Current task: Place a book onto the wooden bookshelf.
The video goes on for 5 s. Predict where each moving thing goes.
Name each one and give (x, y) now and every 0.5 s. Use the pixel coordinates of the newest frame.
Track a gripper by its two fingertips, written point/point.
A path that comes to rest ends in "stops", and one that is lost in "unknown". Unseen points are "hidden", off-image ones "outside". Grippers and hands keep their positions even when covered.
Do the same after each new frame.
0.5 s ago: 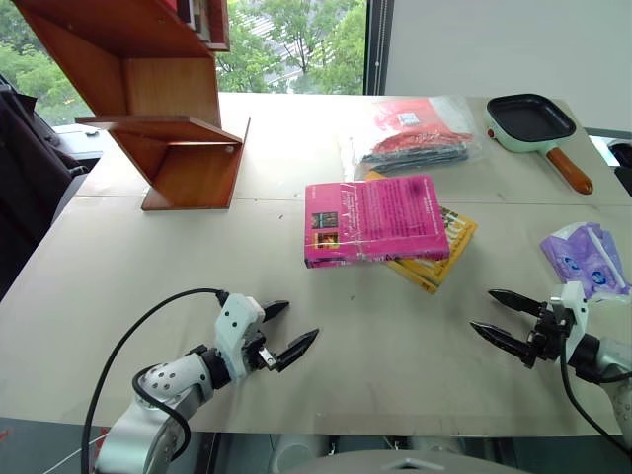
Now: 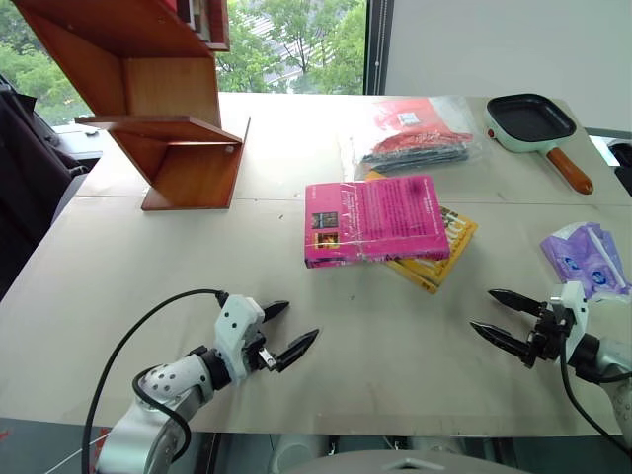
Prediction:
pink book: (374, 221) (373, 221) (371, 220) (369, 219) (369, 219) (361, 218) (364, 222) (364, 230) (372, 232) (382, 232) (384, 233)
left gripper: (289, 302)/(319, 330) (271, 288)/(299, 321) (253, 274)/(279, 313) (223, 253)/(256, 293) (206, 237)/(247, 275) (222, 249)/(259, 285) (236, 251)/(270, 288) (242, 250)/(274, 288) (265, 262)/(294, 297) (298, 277)/(325, 299) (328, 266)/(344, 249)
right gripper: (488, 291)/(469, 323) (487, 253)/(468, 284) (486, 215)/(467, 245) (428, 161)/(416, 183) (363, 147)/(364, 164) (371, 166)/(385, 181) (407, 175)/(415, 193) (431, 190)/(439, 209) (463, 199)/(461, 223) (502, 222)/(487, 258) (529, 275)/(517, 328)

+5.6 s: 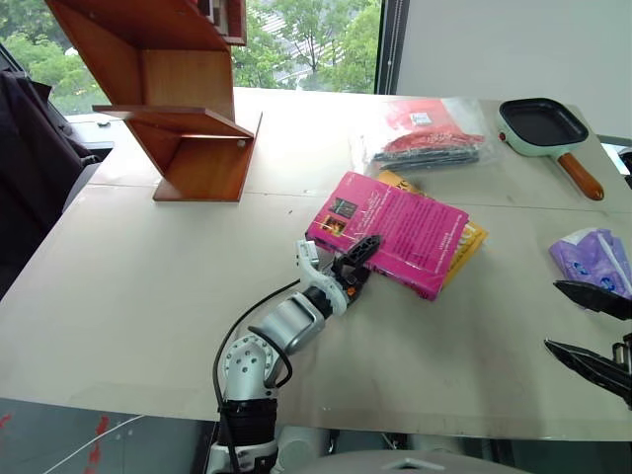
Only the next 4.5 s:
pink book: (388, 234) (340, 190) (279, 135) (267, 70) (183, 46) (169, 68) (157, 66) (148, 69) (153, 79) (168, 92)
left gripper: (364, 263)/(381, 237) (323, 221)/(336, 209) (270, 173)/(282, 176) (231, 106)/(243, 103) (136, 64)/(138, 39) (130, 83)/(126, 54) (124, 78)/(121, 48) (112, 88)/(110, 47) (111, 112)/(104, 43) (120, 129)/(89, 49)
right gripper: (553, 283)/(544, 342) (537, 272)/(531, 329) (517, 259)/(515, 314) (504, 205)/(509, 257) (519, 138)/(530, 183) (503, 134)/(511, 175) (493, 123)/(500, 167) (485, 126)/(489, 169) (485, 122)/(479, 163) (486, 123)/(474, 163)

